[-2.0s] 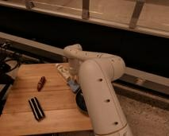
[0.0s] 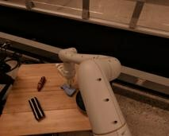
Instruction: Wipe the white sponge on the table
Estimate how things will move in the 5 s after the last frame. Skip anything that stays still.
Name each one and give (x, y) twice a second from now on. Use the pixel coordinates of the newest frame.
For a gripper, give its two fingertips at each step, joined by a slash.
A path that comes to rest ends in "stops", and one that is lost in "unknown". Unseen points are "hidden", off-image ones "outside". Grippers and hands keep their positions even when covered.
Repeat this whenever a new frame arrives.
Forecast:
blue-grey sponge cloth: (69, 90) (68, 90) (67, 90) (67, 91) (67, 92) (67, 93) (68, 94) (67, 93) (67, 92) (67, 92) (68, 93)
robot's right gripper: (69, 87)/(71, 87) (68, 88)/(70, 87) (68, 88)/(69, 87) (67, 88)/(69, 87) (69, 93)/(71, 93) (69, 94)/(71, 94) (68, 90)/(70, 90) (68, 90)/(70, 89) (66, 89)/(70, 88) stops

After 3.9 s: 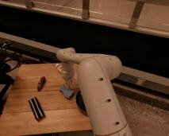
blue-grey sponge cloth: (67, 92) (67, 92) (68, 93) (69, 94) (70, 95) (70, 96) (71, 96) stops
round black dish: (90, 101) (90, 101) (90, 101) (90, 101) (90, 101) (91, 101) (92, 101) (93, 102) stops
robot's right gripper: (66, 90)/(71, 88) (67, 88)/(70, 87) (67, 88)/(69, 87) (67, 90)/(70, 89) (72, 95)/(75, 94) (69, 95)/(76, 94) (66, 96)/(82, 92) (64, 95)/(81, 91) (63, 94)/(80, 91) stops

